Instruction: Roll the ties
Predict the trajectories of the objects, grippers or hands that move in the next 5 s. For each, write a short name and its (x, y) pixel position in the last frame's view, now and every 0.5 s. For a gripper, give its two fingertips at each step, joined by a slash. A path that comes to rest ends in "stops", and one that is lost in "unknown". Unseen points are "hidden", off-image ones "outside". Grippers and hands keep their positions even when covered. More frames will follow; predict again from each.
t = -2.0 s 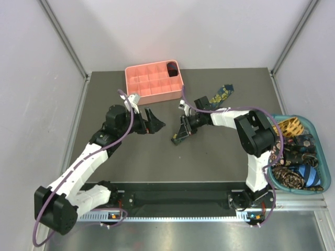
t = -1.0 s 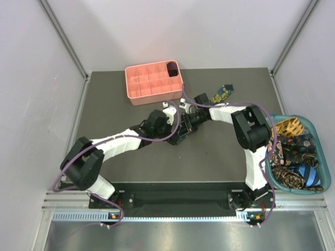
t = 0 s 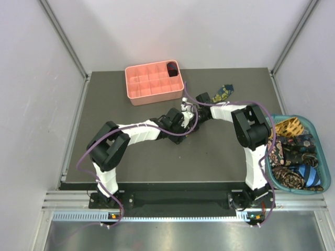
robot's right gripper: (179, 136)/(180, 136) (180, 136)/(183, 136) (182, 135)/(183, 135) (182, 135)/(184, 135) (182, 134)/(184, 134) (187, 131)/(189, 131) (199, 129)/(202, 129) (196, 146)/(200, 145) (185, 157)/(189, 153) (166, 152)/(171, 146) (170, 149)/(173, 141)

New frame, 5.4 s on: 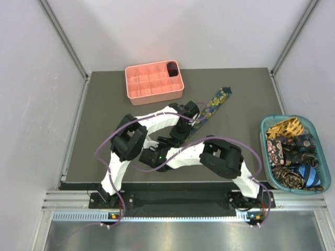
robot's left gripper: (176, 142)/(181, 146) (176, 142)/(181, 146) (176, 142)/(182, 146) (176, 137)/(189, 145) (156, 111)/(173, 113) (131, 113)/(147, 107) (127, 123)/(142, 115) (146, 127)/(161, 126) (162, 130)/(177, 136) (173, 128)/(186, 136) (181, 127)/(191, 136)
robot's right gripper: (174, 145)/(177, 138) (177, 143)/(179, 139) (177, 143)/(179, 139) (177, 143)/(179, 139) (177, 143)/(179, 139) (177, 142)/(180, 138) (178, 140)/(181, 136) (179, 138)/(182, 135) (181, 135)/(183, 134) (184, 134)/(186, 134) (185, 133)/(187, 133)

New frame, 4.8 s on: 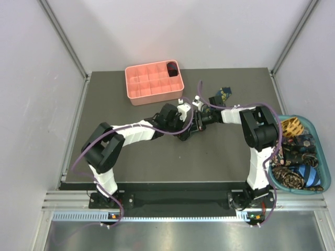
robot's left gripper: (179, 127)/(190, 135) (183, 131)/(189, 137) (184, 133)/(189, 137) (179, 137)/(184, 141) (179, 132)/(187, 139) (178, 135)/(187, 142) (181, 135)/(186, 140) stops
robot's right gripper: (185, 133)/(186, 133) (186, 132)/(188, 132) (186, 132)/(188, 132) (183, 136)/(185, 136) (183, 136)/(185, 136) (183, 136)/(185, 136) (183, 135)/(185, 135) (184, 134)/(188, 134) (195, 127)/(199, 128) (203, 133)/(207, 134) (195, 146)/(200, 144)

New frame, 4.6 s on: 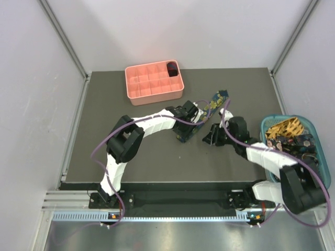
robot's left gripper: (181, 136)/(186, 140) (181, 137)/(186, 140) (181, 138)/(186, 141) (179, 140)/(184, 143) (179, 140)/(184, 144) (179, 140)/(184, 144) (179, 140)/(184, 144) (179, 140)/(184, 144) (179, 139)/(185, 144) (182, 132)/(194, 141) (165, 106)/(180, 109)
robot's right gripper: (203, 139)/(207, 139) (192, 150)/(197, 146) (173, 152)/(178, 146) (174, 147)/(177, 141) (176, 146)/(179, 138) (177, 145)/(180, 136) (179, 142)/(181, 134) (180, 141)/(181, 136) stops

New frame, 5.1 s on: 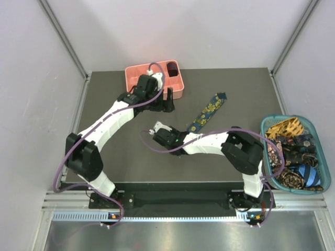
blue tie with yellow flowers: (205, 115) (205, 115) (205, 115) (205, 115) (205, 115) (206, 115) (205, 115) (200, 120) stops
robot's left gripper: (159, 107)/(174, 108) (143, 115)/(158, 112) (152, 124)/(167, 124) (171, 129)/(184, 137) (177, 126)/(190, 135) (188, 126)/(197, 136) (188, 130)/(194, 136) (181, 137)/(187, 143) (183, 133)/(190, 140) (181, 135)/(189, 142) (182, 136)/(187, 141)
robot's right gripper: (181, 139)/(183, 135) (182, 136)/(185, 133) (183, 133)/(186, 131) (186, 131)/(188, 131) (189, 130)/(191, 130) (191, 129)/(193, 129) (189, 129)/(191, 129) (183, 136)/(185, 136) stops

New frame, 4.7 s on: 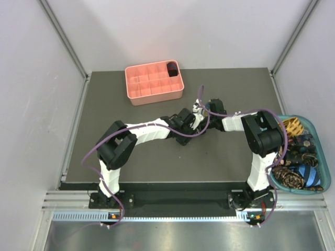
robot's right gripper: (184, 136)/(185, 136) (185, 135)/(187, 135) (186, 134)/(188, 134) (188, 133)/(191, 133) (195, 132)/(197, 132) (207, 135)/(210, 135) (196, 149)/(200, 147) (178, 160)/(184, 154) (175, 152)/(180, 141) (178, 146)/(183, 136) (180, 142)/(183, 136)

